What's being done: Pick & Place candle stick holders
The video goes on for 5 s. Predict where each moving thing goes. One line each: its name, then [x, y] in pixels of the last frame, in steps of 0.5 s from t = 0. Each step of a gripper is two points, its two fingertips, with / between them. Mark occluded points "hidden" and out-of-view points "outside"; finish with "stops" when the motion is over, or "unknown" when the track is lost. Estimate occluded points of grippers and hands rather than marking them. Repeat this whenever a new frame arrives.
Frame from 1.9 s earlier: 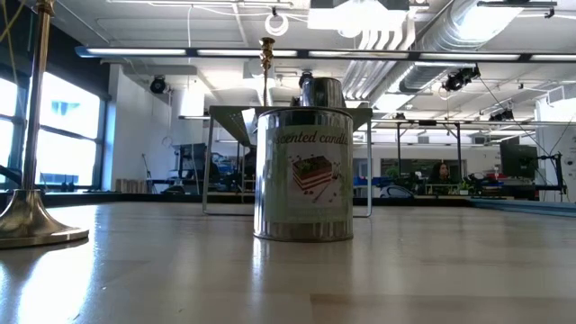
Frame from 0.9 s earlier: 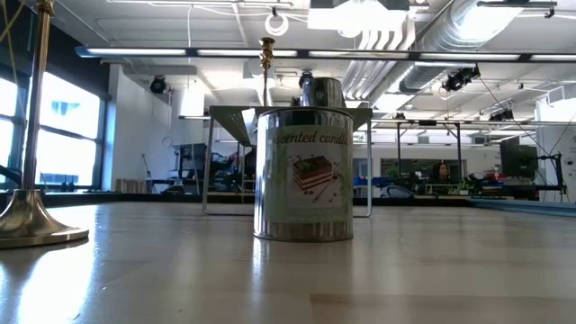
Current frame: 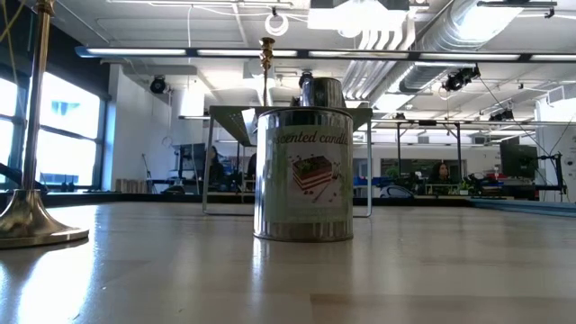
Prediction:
tall brass candlestick holder: [34, 121] [34, 121] [34, 121] [34, 121] [29, 114] [81, 87] [172, 46] [247, 20] [240, 38] [245, 49] [246, 52]
robot's left gripper: outside outside [71, 63]/outside [122, 51]/[81, 14] [100, 43]/[83, 29] outside outside outside [242, 10]/[243, 6] [249, 28]/[250, 24] [257, 42]/[258, 38]

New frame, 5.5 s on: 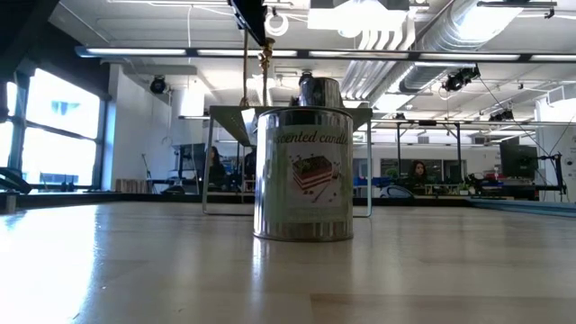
robot's left gripper: [261, 45]/[260, 41] [274, 42]/[274, 38] [288, 36]/[289, 32] [315, 14]/[317, 9] outside outside outside outside outside outside outside

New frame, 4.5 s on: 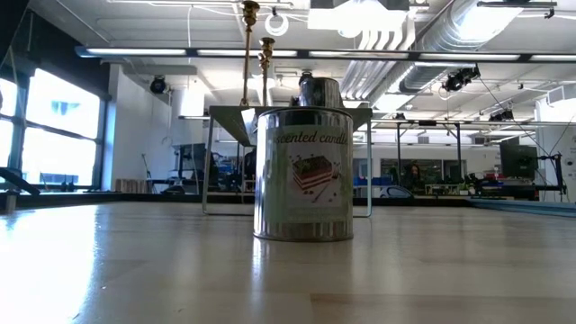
robot's left gripper: outside outside outside outside outside outside outside outside [141, 53]/outside [180, 97]/[126, 63] [210, 126]/[157, 100]

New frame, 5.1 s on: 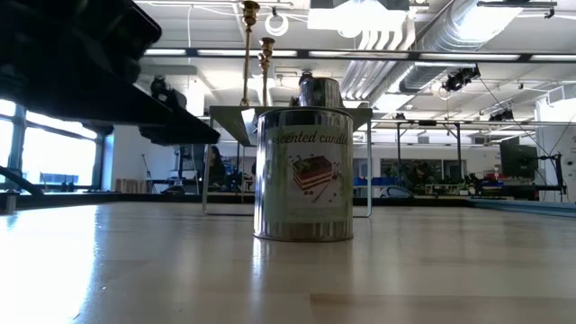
scented candle tin with cake label: [303, 174] [306, 174] [317, 174] [321, 174] [322, 174] [334, 173] [362, 171] [389, 170] [400, 164] [400, 157] [373, 151]
robot's left gripper: [219, 135]/[173, 114] [276, 155]/[239, 135] [301, 158]/[267, 137] [315, 146]/[292, 123] [318, 144]/[296, 122] [322, 151]/[295, 128] [410, 172]/[385, 143] [441, 202]/[427, 181] [440, 207]/[422, 173] [437, 211]/[423, 175] [408, 200]/[407, 165]

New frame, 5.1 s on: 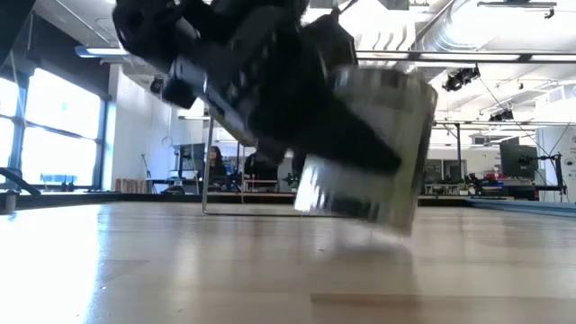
scented candle tin with cake label: [367, 149] [345, 77] hidden hidden hidden hidden hidden hidden hidden hidden hidden
robot's left gripper: [397, 187]/[397, 155] [363, 71]/[365, 23] outside outside outside outside outside outside outside outside outside

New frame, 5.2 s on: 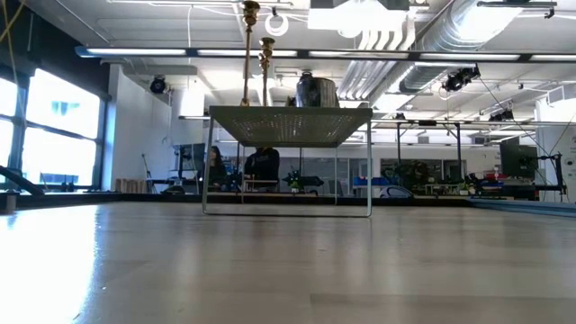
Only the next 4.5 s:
scented candle tin with cake label: hidden hidden hidden hidden [396, 33] [353, 52] [327, 69] [328, 77] [327, 80] [327, 82]
robot's right gripper: outside outside outside outside/[422, 14] [375, 45]/[379, 80] [323, 72]/[333, 98] [307, 89]/[325, 105] [309, 98]/[327, 114] [307, 99]/[326, 114] [306, 94]/[324, 112]

